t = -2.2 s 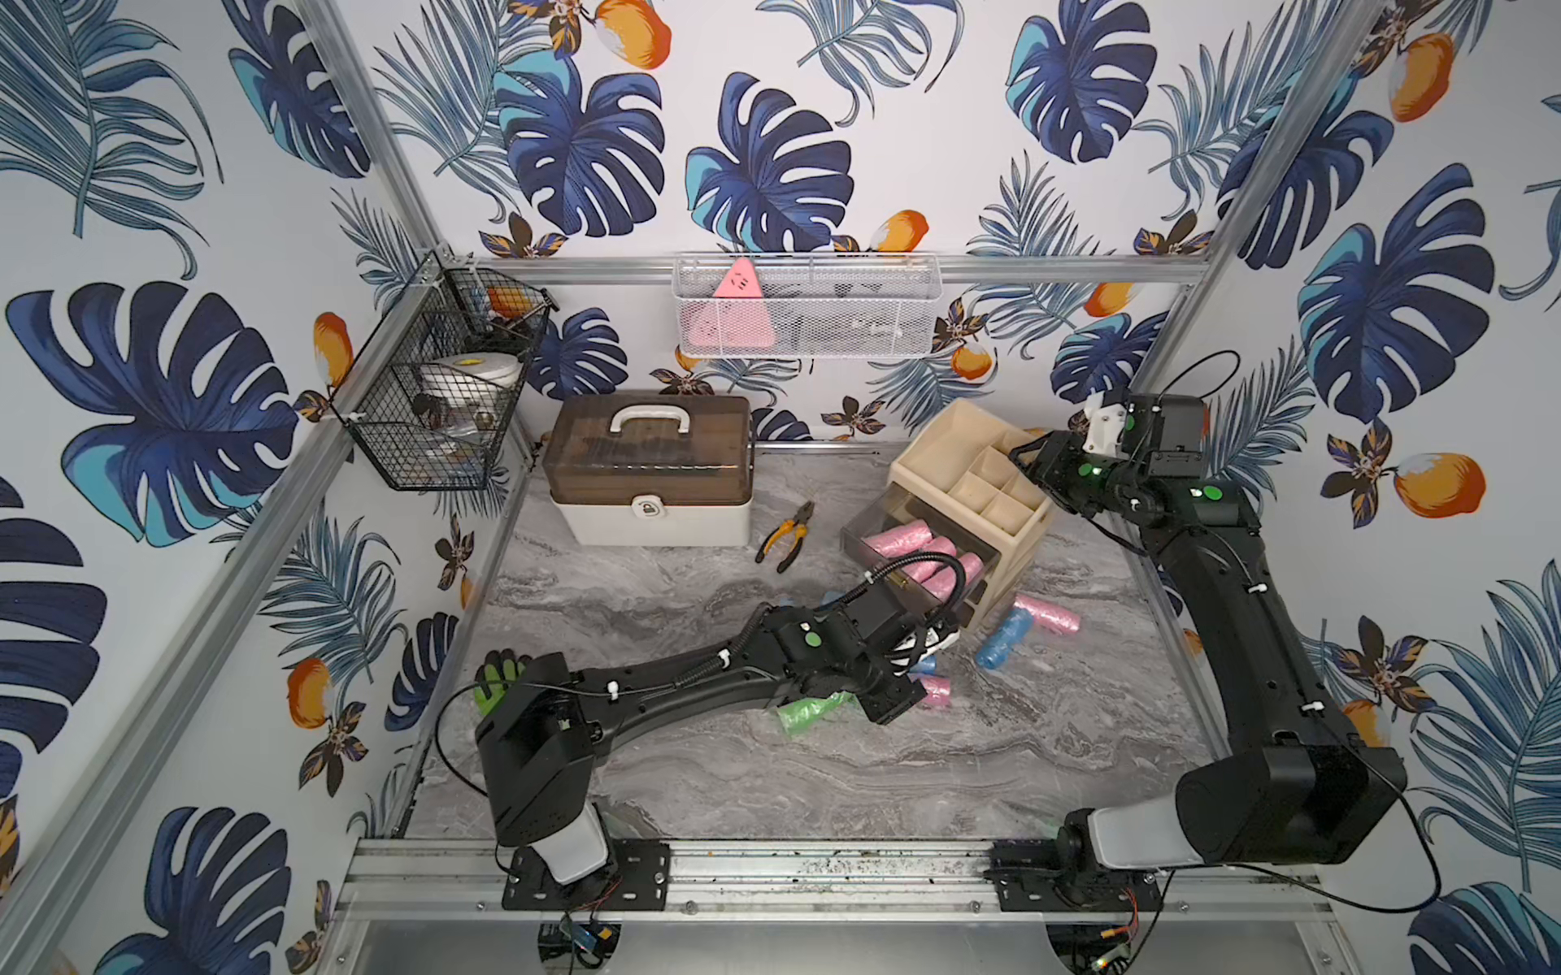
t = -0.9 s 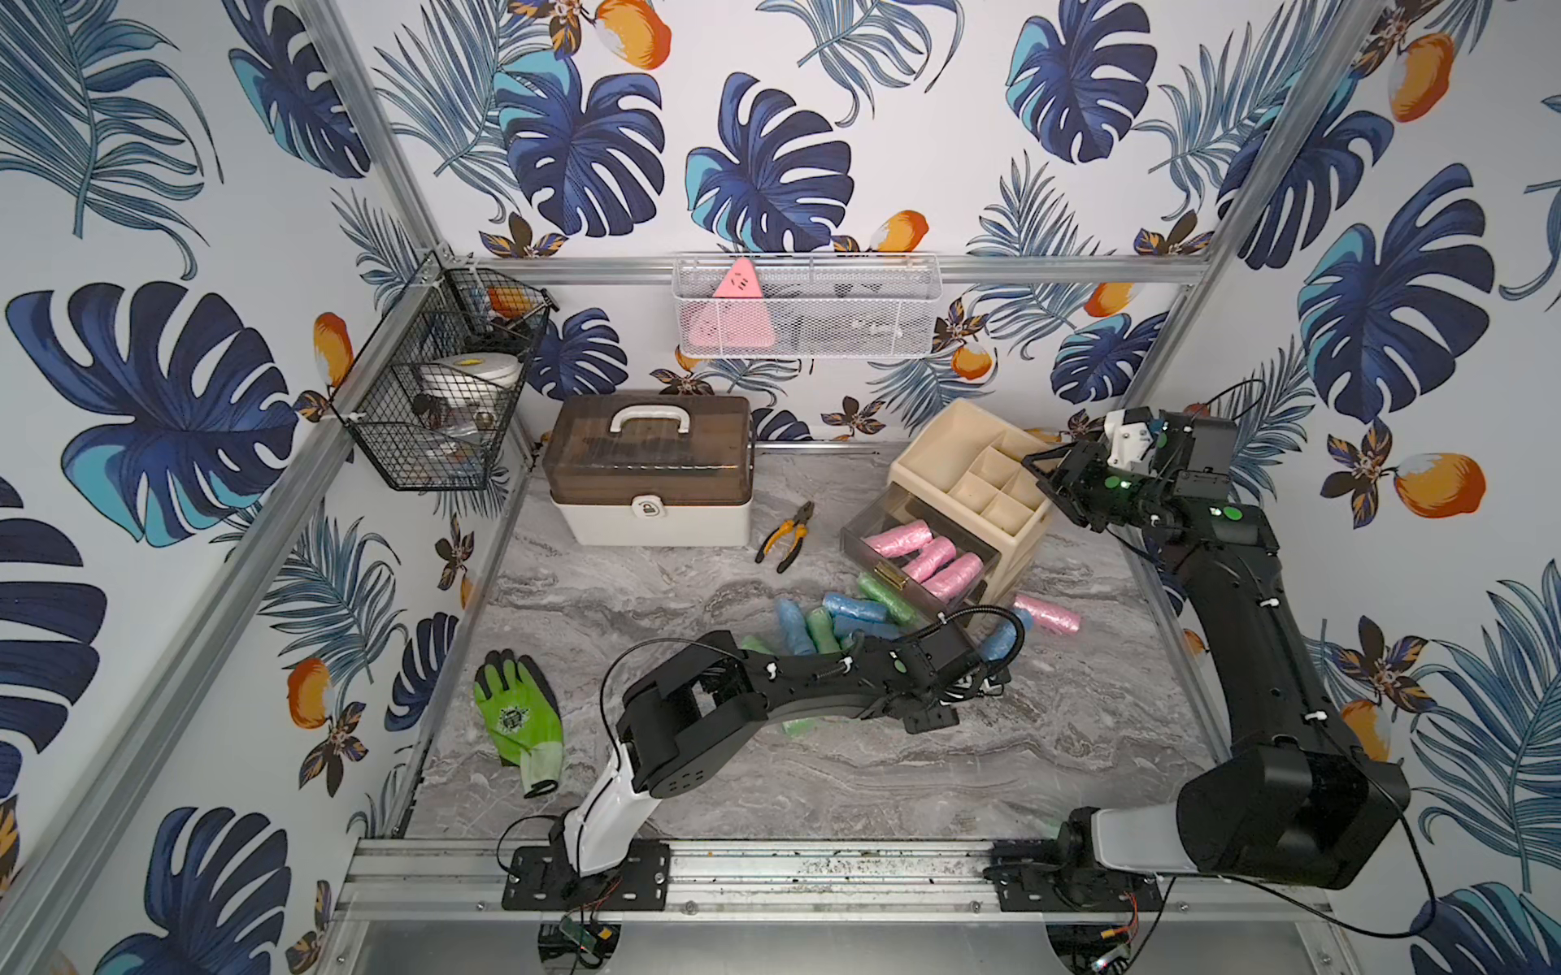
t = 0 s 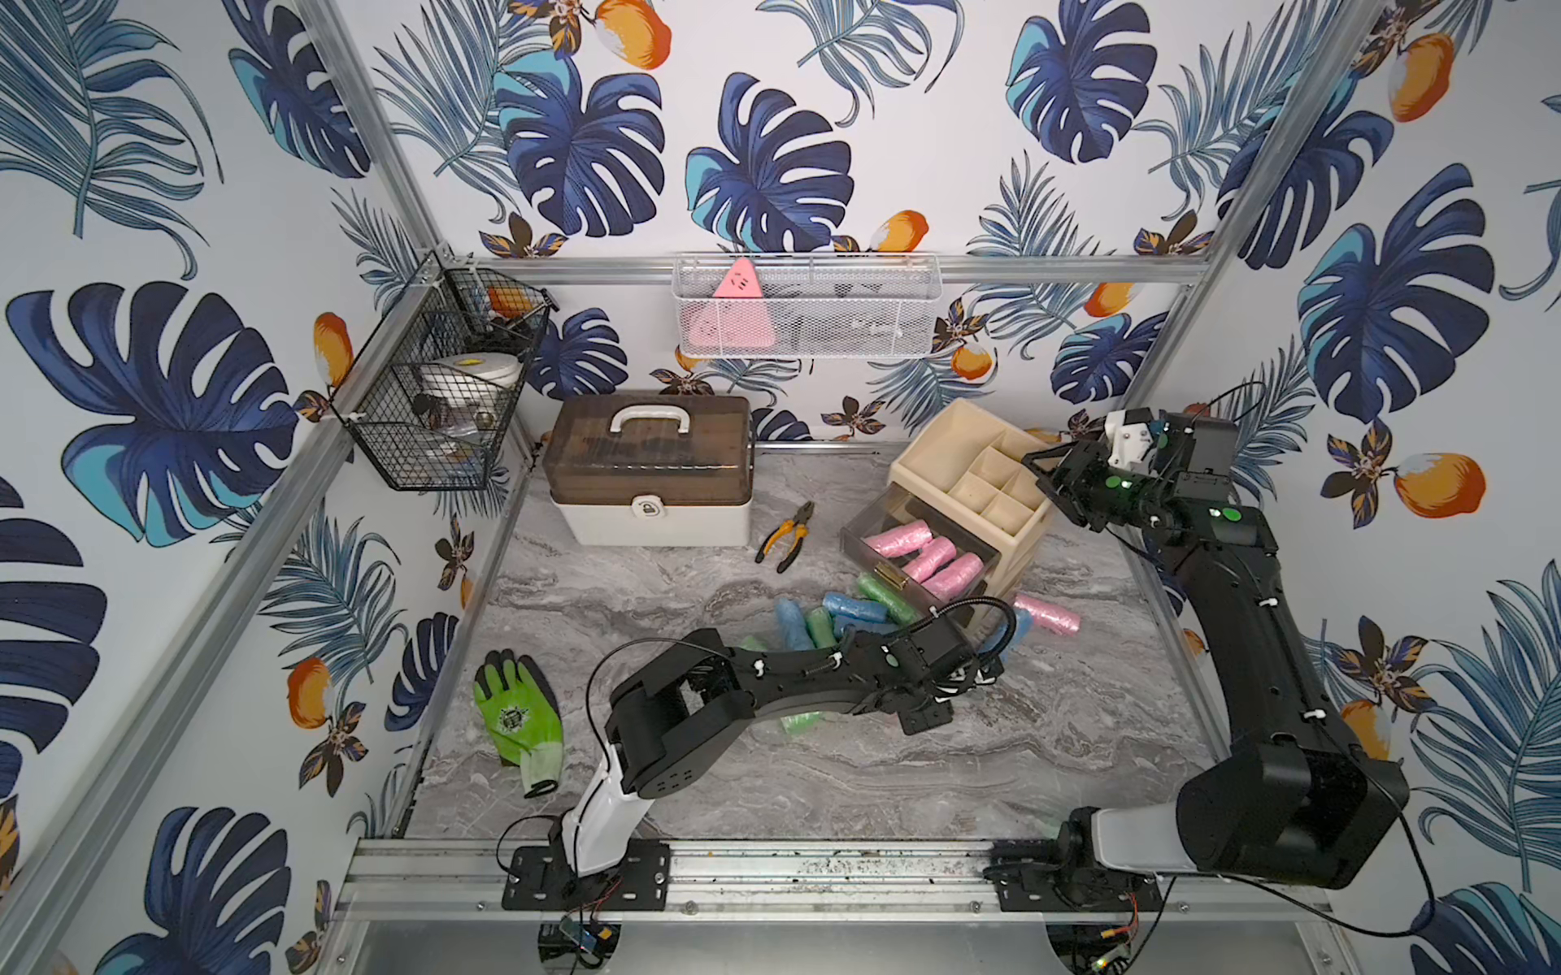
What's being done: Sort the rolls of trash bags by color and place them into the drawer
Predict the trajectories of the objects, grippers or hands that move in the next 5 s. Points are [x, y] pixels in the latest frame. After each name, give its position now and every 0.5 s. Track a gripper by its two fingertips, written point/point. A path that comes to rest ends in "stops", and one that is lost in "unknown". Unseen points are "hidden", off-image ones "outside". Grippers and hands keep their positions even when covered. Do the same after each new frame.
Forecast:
pink trash bag roll: hidden [961, 663] [926, 563] [898, 483] hidden hidden hidden hidden hidden hidden [890, 512]
robot's left gripper: [933, 695]/[936, 703] [949, 672]/[953, 681] [904, 528]/[910, 536] [901, 483]/[907, 489] [902, 499]/[908, 505] [905, 501]/[921, 520] [902, 479]/[931, 511] [906, 502]/[917, 514] [902, 501]/[914, 512] [903, 494]/[922, 512] [893, 468]/[924, 493]
robot's right gripper: [1026, 458]/[1038, 479] [1019, 462]/[1031, 484] [1016, 461]/[1027, 483] [1014, 460]/[1025, 482] [1012, 459]/[1023, 481] [1012, 458]/[1022, 480] [1012, 458]/[1023, 480] [1014, 457]/[1025, 479] [1014, 459]/[1025, 481] [1023, 439]/[1036, 463] [1065, 472]/[1088, 503]

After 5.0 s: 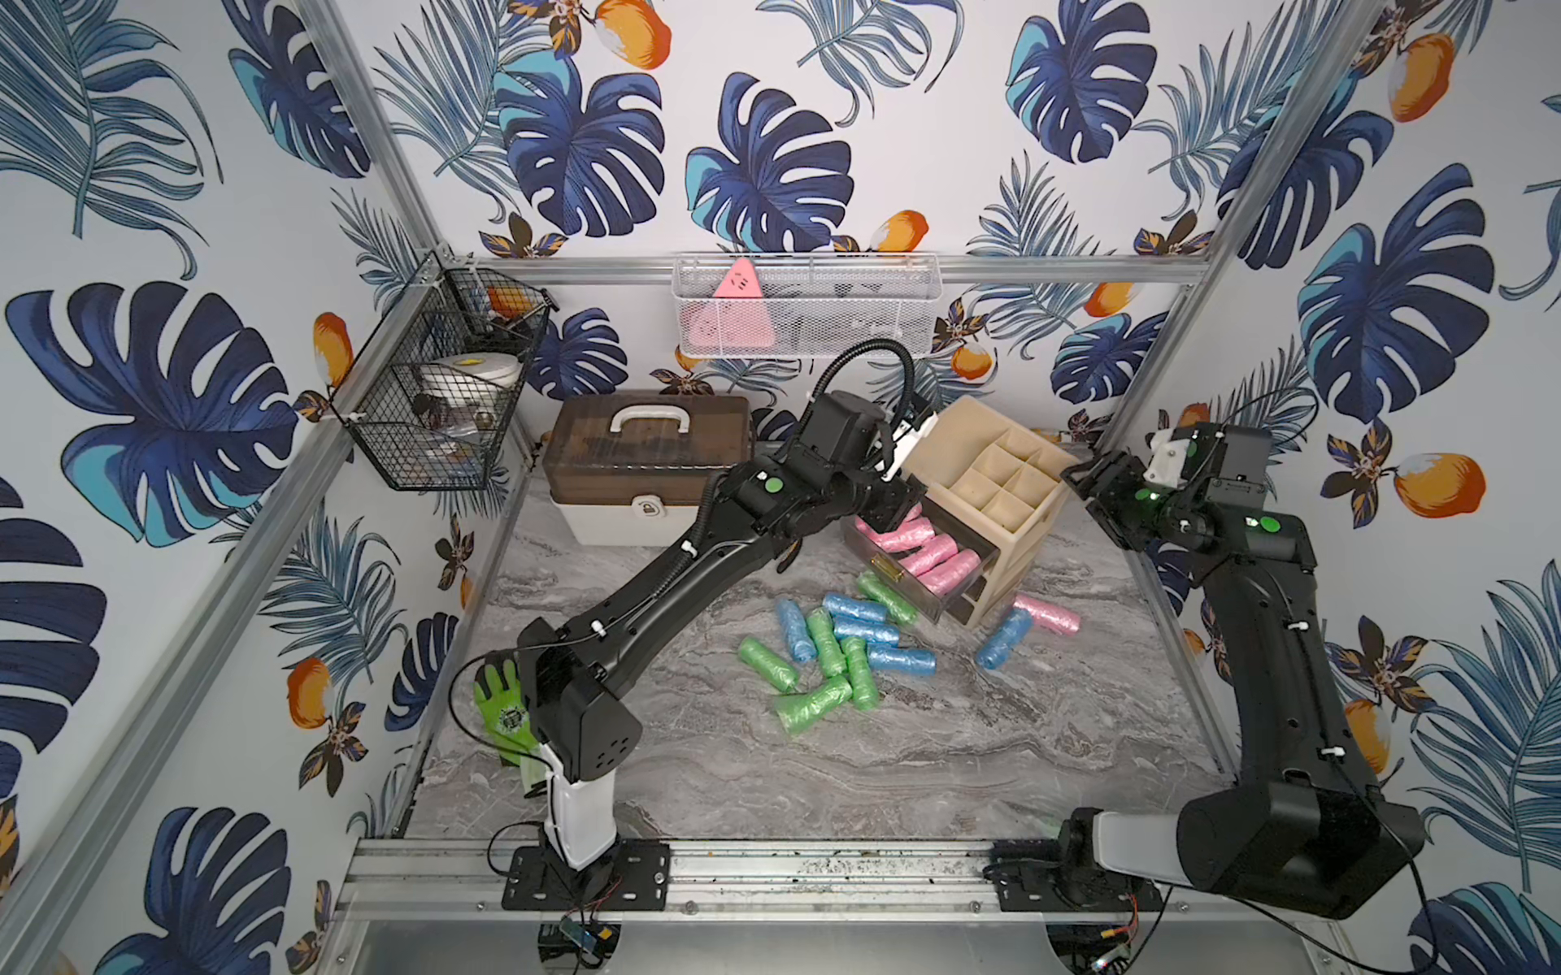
pink trash bag roll: [1046, 612] [1046, 612] [1046, 612] [1046, 606] [1065, 594] [1083, 554] [998, 510] [920, 475] [897, 484] [889, 494] [895, 502]
robot's left gripper: [893, 468]/[924, 493] [836, 554]/[869, 570] [816, 568]/[849, 582] [813, 568]/[847, 583] [817, 554]/[855, 570] [842, 538]/[884, 555] [885, 498]/[927, 517] [884, 494]/[923, 511] [886, 500]/[892, 502] [877, 512]/[883, 514] [869, 534]/[875, 536]
robot's right gripper: [1065, 472]/[1088, 503] [1069, 602]/[1084, 644] [1055, 606]/[1063, 650] [1054, 598]/[1056, 619] [1079, 591]/[1081, 600] [1131, 530]/[1134, 539] [1043, 457]/[1047, 465] [916, 466]/[919, 472] [895, 466]/[902, 478] [938, 426]/[957, 458] [994, 437]/[1004, 464]

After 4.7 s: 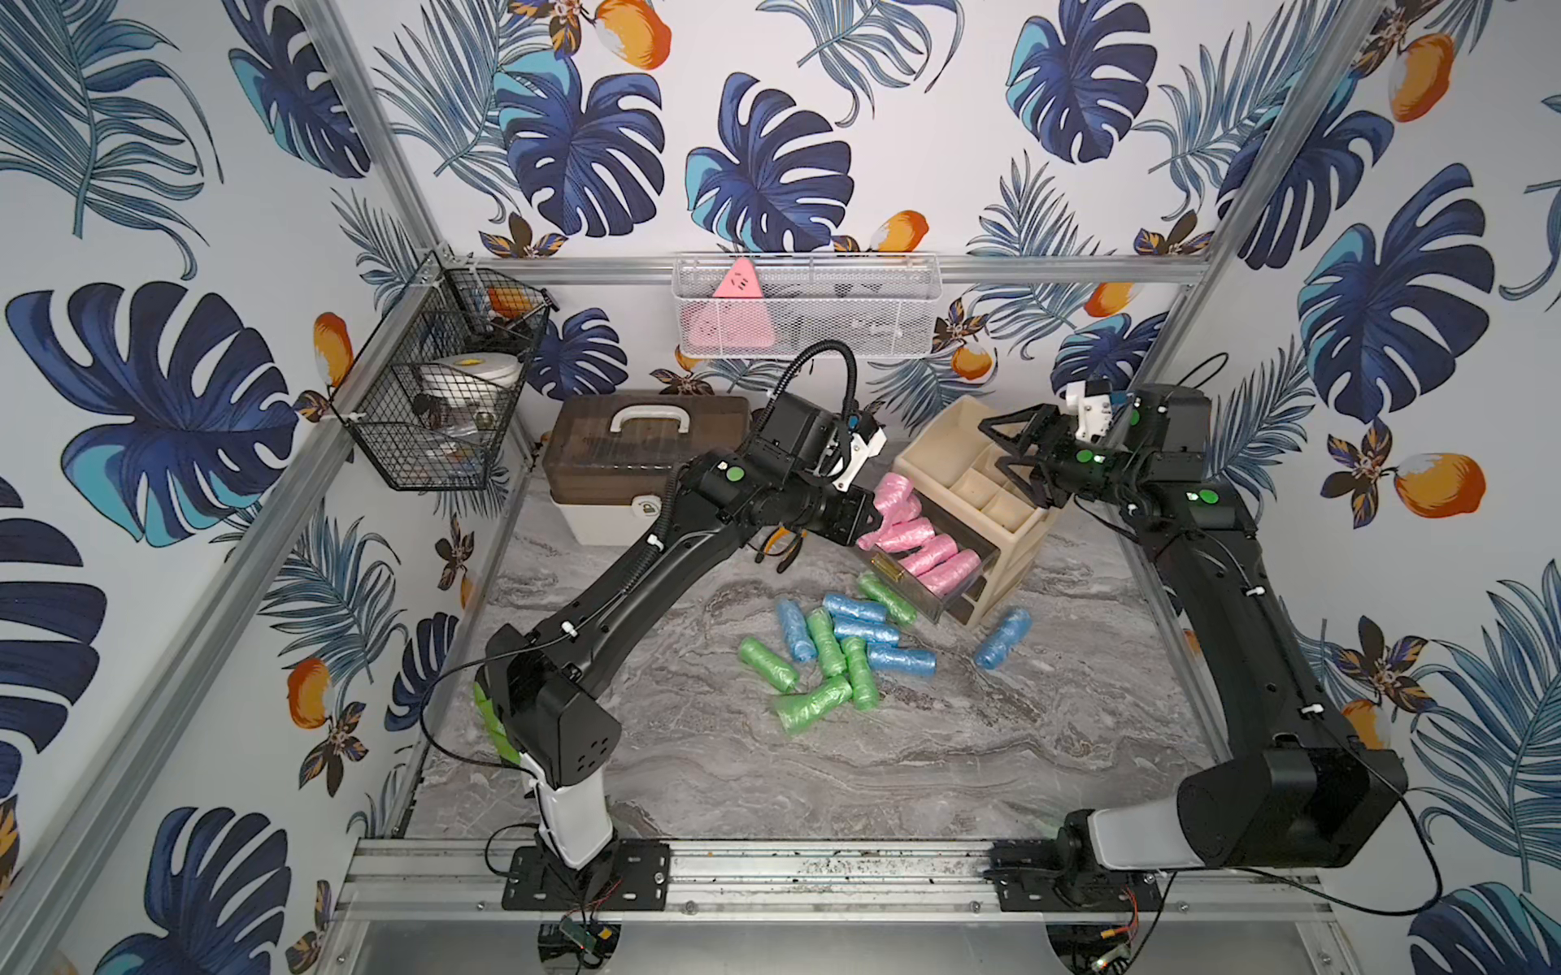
pink trash bag roll: [885, 497] [902, 505] [919, 513] [940, 517] [971, 542] [978, 550] [975, 544] stops
robot's left gripper: [873, 519]/[878, 521] [875, 544]/[880, 547] [907, 544]/[913, 547] [924, 534]/[930, 537] [957, 562]/[962, 565] [951, 552]/[971, 562] [959, 544]/[970, 549] [953, 541]/[980, 551] [954, 519]/[971, 526] [973, 542]/[988, 547] [971, 535]/[989, 542]

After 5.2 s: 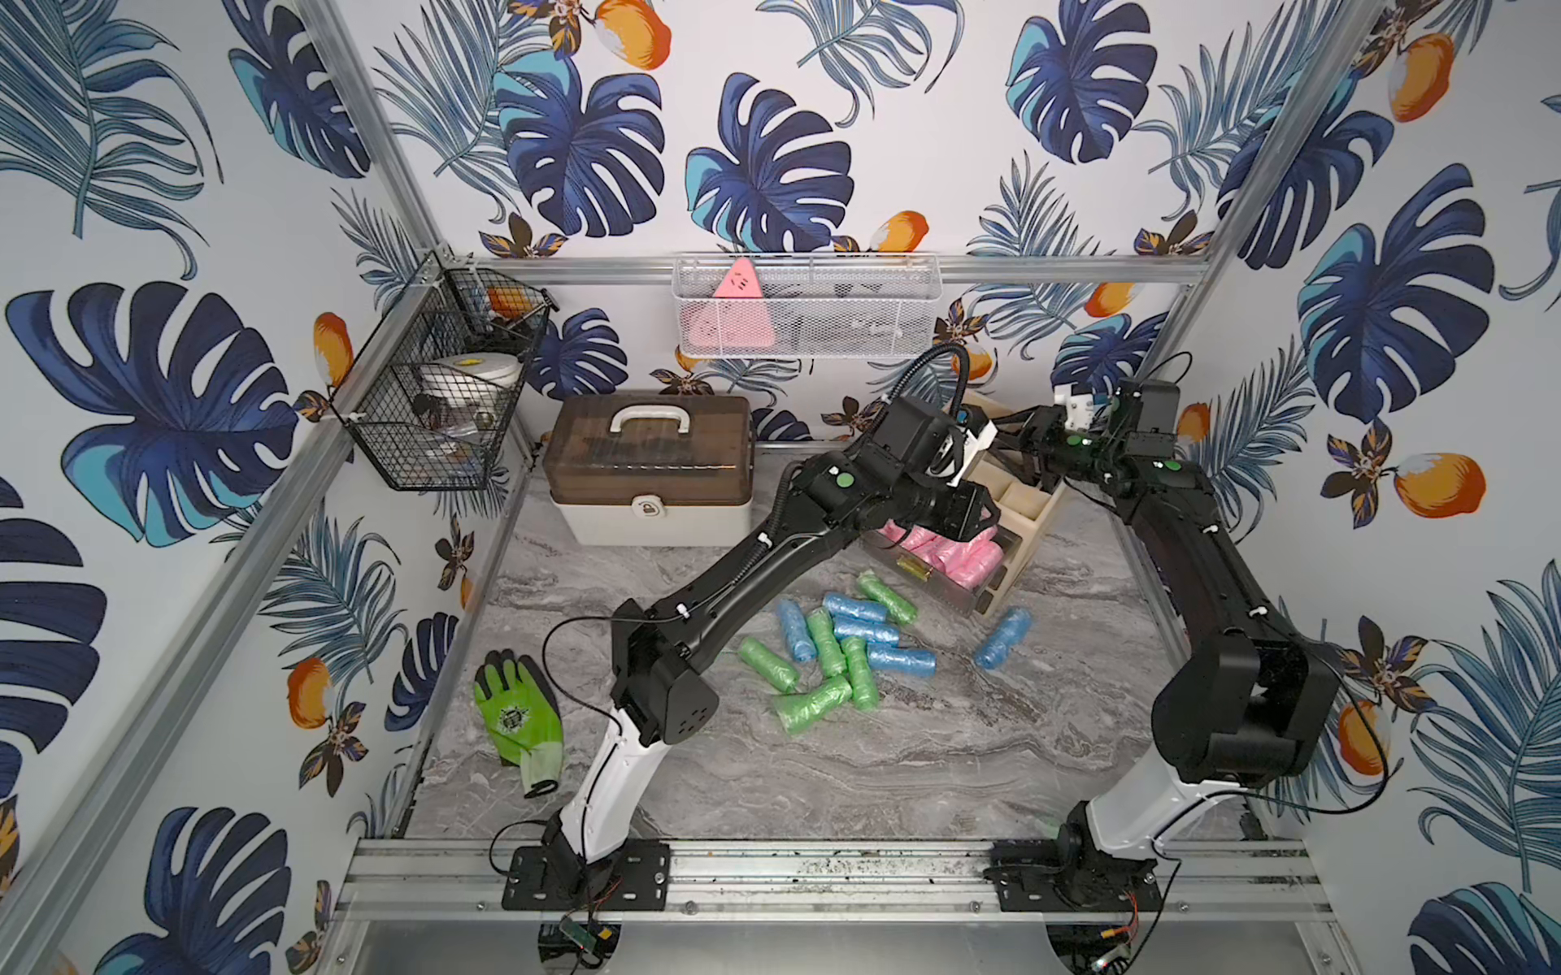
pink trash bag roll: [922, 531] [922, 531] [922, 531] [922, 531] [922, 531] [922, 531] [938, 518] [949, 508] hidden hidden hidden
pink trash bag roll: [944, 544] [944, 544] [944, 544] [944, 544] [944, 544] [944, 544] [958, 530] [967, 519] hidden hidden hidden
pink trash bag roll: [973, 565] [973, 565] [973, 565] [973, 565] [973, 565] [973, 565] [987, 548] [994, 534] hidden hidden hidden
translucent brown drawer: [941, 546] [941, 546] [941, 546] [941, 546] [941, 546] [941, 546] [953, 532] [962, 513] [967, 502] stops
robot's left gripper: [978, 510]/[999, 518] [902, 567]/[913, 572] [897, 576]/[906, 580] [892, 578]/[900, 582] [893, 579]/[904, 583] [899, 579]/[911, 584] [910, 559]/[924, 564] [922, 535]/[938, 540] [921, 522]/[945, 525] [911, 522]/[937, 524] [889, 560]/[913, 552]
robot's right gripper: [984, 424]/[989, 445] [1002, 390]/[1006, 409] [1016, 403]/[1027, 421] [997, 401]/[1012, 416] [997, 418]/[1014, 429] [987, 421]/[1004, 431] [985, 423]/[1002, 433] [984, 424]/[1001, 433] [977, 422]/[993, 432] stops

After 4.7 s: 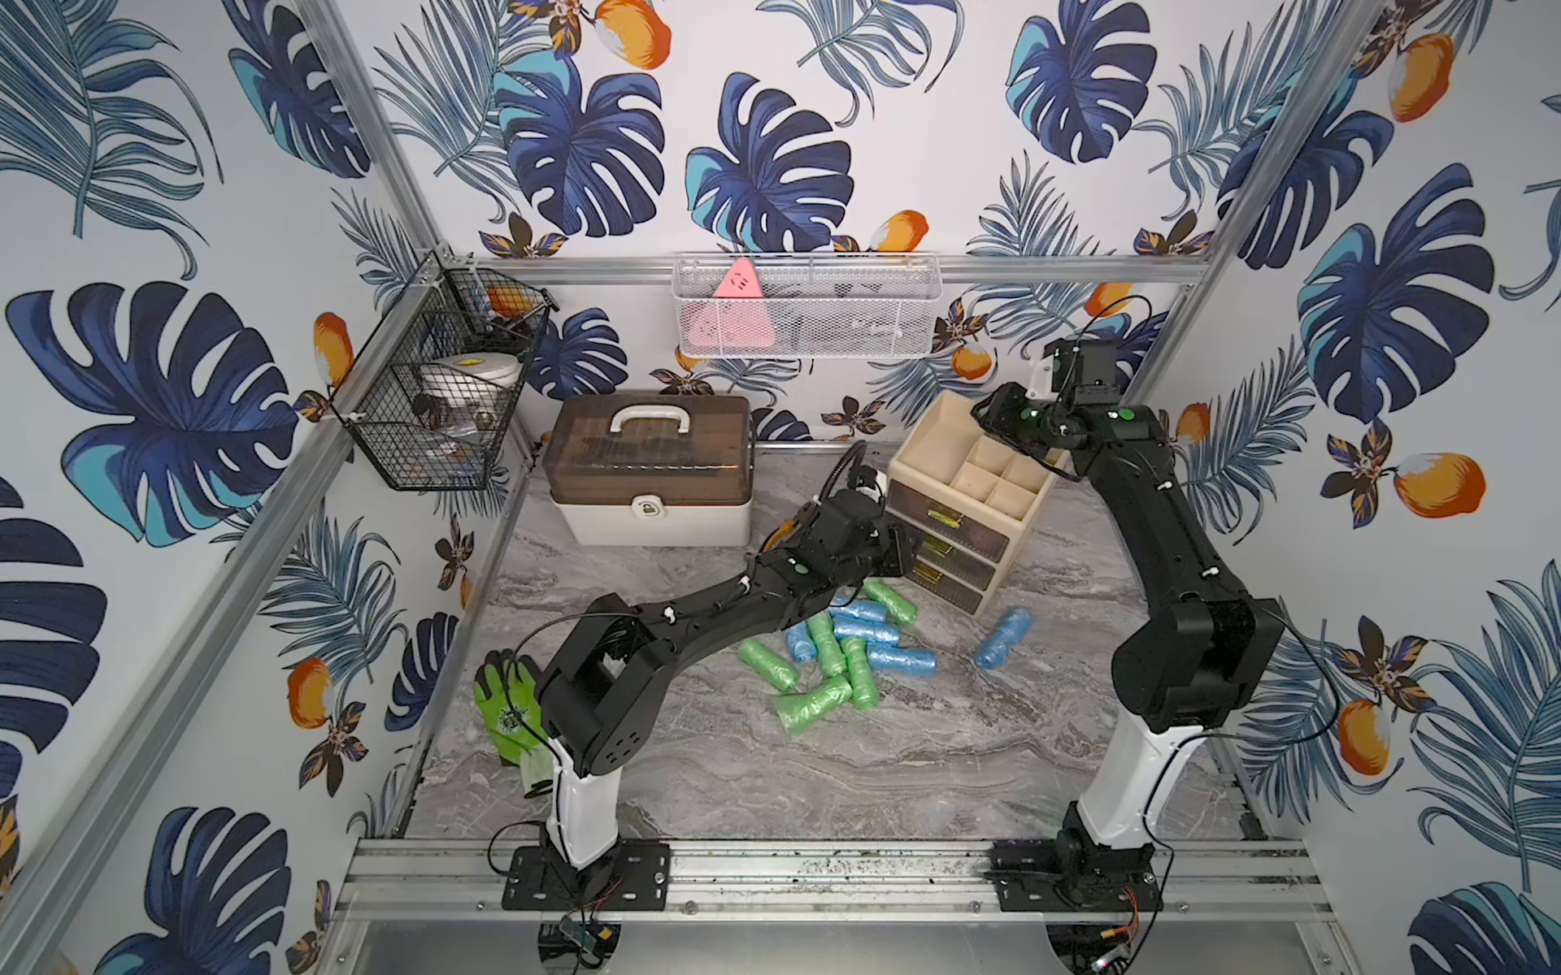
translucent brown drawer: [956, 534] [956, 534] [956, 534] [956, 534] [953, 536] [943, 547] [927, 560] [919, 568] stops
robot's left gripper: [894, 538]/[921, 538] [894, 561]/[912, 549] [908, 548]/[920, 534] [921, 546]/[929, 535] [926, 539]/[930, 534] [917, 548]/[920, 543] [894, 568]/[897, 563] [883, 580]/[886, 575] [873, 593]/[883, 577] [846, 601]/[864, 579] [807, 635]/[838, 631]

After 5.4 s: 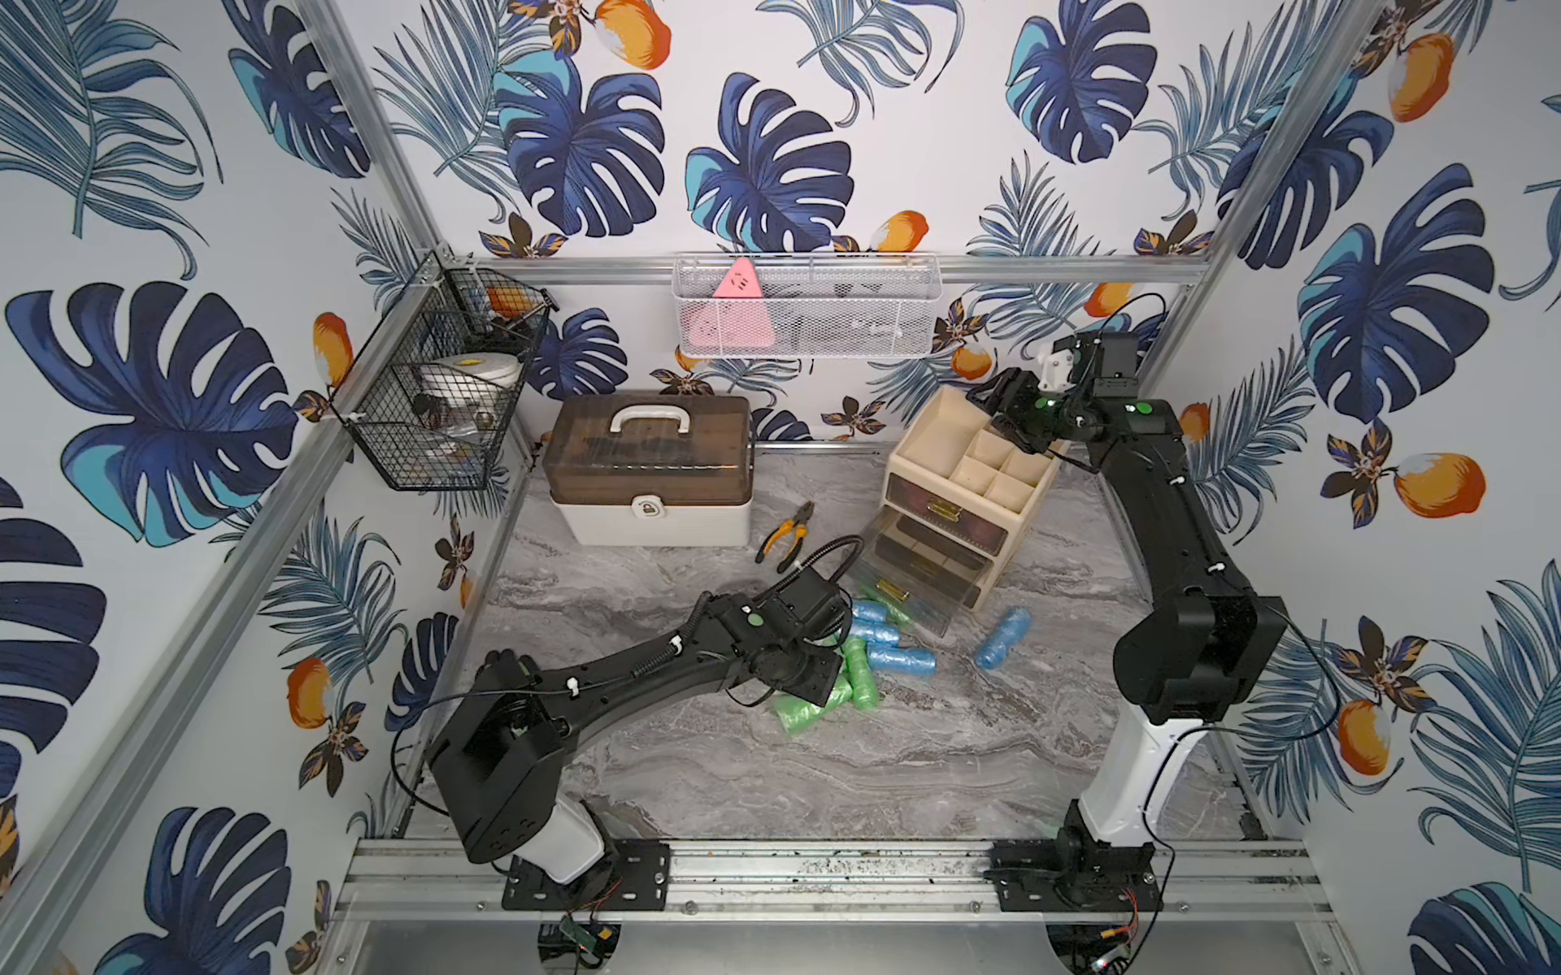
green trash bag roll: [812, 704] [812, 704] [812, 704] [816, 703] [830, 690] [872, 630] [919, 573] [939, 566] [952, 570] [953, 577] [941, 580]
robot's left gripper: [800, 672]/[832, 686] [801, 688]/[830, 709] [807, 693]/[831, 712] [813, 708]/[821, 715] [835, 694]/[844, 700] [871, 622]/[881, 627] [919, 572]/[929, 575] [944, 561]/[953, 564] [950, 563]/[963, 569] [943, 562]/[972, 574] [900, 561]/[930, 572]
robot's right gripper: [969, 394]/[992, 420] [986, 410]/[1009, 437] [986, 455]/[1013, 481] [985, 470]/[1012, 494] [982, 473]/[1007, 497] [999, 481]/[1023, 507] [1017, 472]/[1037, 500] stops

